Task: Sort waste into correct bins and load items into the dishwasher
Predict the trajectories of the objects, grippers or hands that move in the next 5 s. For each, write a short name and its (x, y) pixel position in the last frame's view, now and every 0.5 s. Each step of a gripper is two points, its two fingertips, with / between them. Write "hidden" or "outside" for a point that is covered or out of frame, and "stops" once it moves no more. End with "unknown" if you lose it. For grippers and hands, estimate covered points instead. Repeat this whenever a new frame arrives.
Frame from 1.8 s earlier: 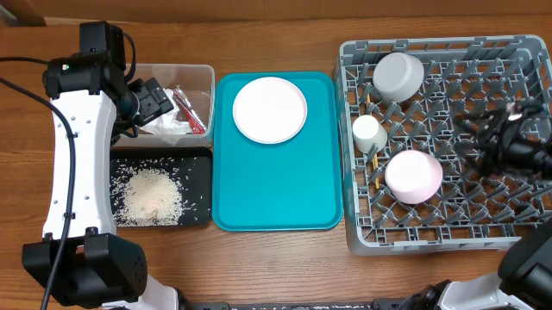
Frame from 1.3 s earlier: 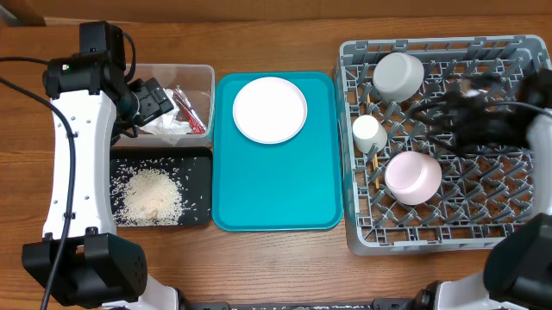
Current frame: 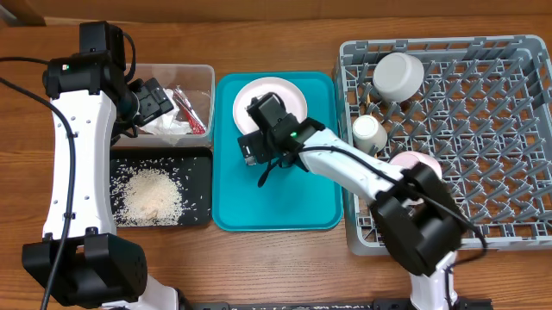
pale pink plate: (270, 110) (284, 128) (280, 158) (276, 178) (274, 177) (273, 176) (273, 176) (254, 183) (254, 183) (254, 183) (260, 177)
robot's right gripper: (244, 150)/(279, 134) (242, 172)/(274, 157) (221, 210)/(248, 194) (230, 205)/(258, 189) (270, 172)/(293, 159) (283, 168)/(305, 157) (287, 170)/(309, 160) (264, 172)/(287, 162) (274, 182)/(294, 173) (280, 180)/(292, 175) (294, 160)/(294, 160)

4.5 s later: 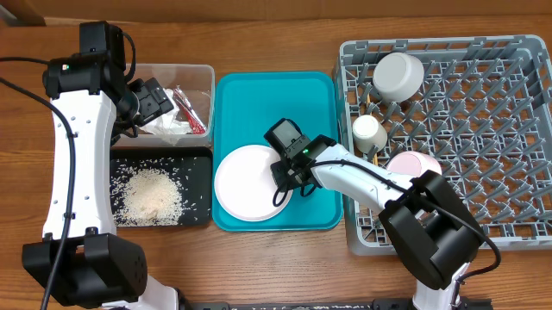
pale pink plate: (254, 183) (260, 177) (338, 65) (418, 72) (454, 94) (450, 107) (446, 116) stops
robot's right gripper: (280, 180)/(292, 175) (294, 160)/(294, 160) (381, 69)/(381, 69) (479, 67)/(479, 67) (485, 94)/(485, 94) (472, 102)/(475, 101) (441, 97)/(490, 93) (361, 88)/(407, 86) (348, 92)/(391, 90) (353, 89)/(397, 86) (438, 110)/(500, 103)

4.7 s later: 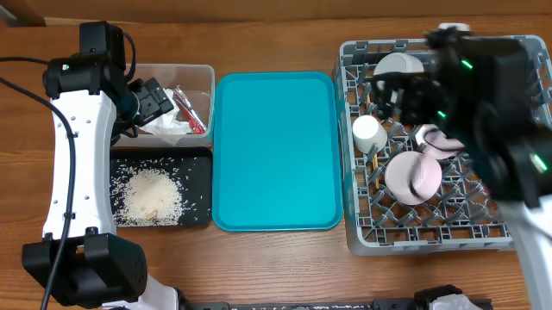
robot's left gripper: (121, 136)/(162, 110) (121, 136)/(162, 110) (121, 136)/(162, 110) (121, 136)/(162, 110) (121, 136)/(162, 110) (121, 136)/(162, 110) (121, 136)/(162, 110) (122, 135)/(162, 110) (104, 134)/(154, 104) (81, 198)/(137, 173) (131, 227)/(170, 206)
robot's right gripper: (378, 83)/(428, 79) (471, 155)/(535, 153) (437, 164)/(492, 155) (403, 171)/(449, 160) (389, 178)/(430, 170) stops

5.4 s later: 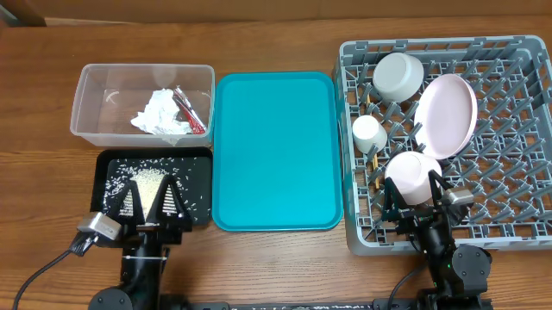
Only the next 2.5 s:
robot's left gripper: (134, 178)/(167, 173) (150, 174)/(187, 170) (158, 181)/(203, 183) stops

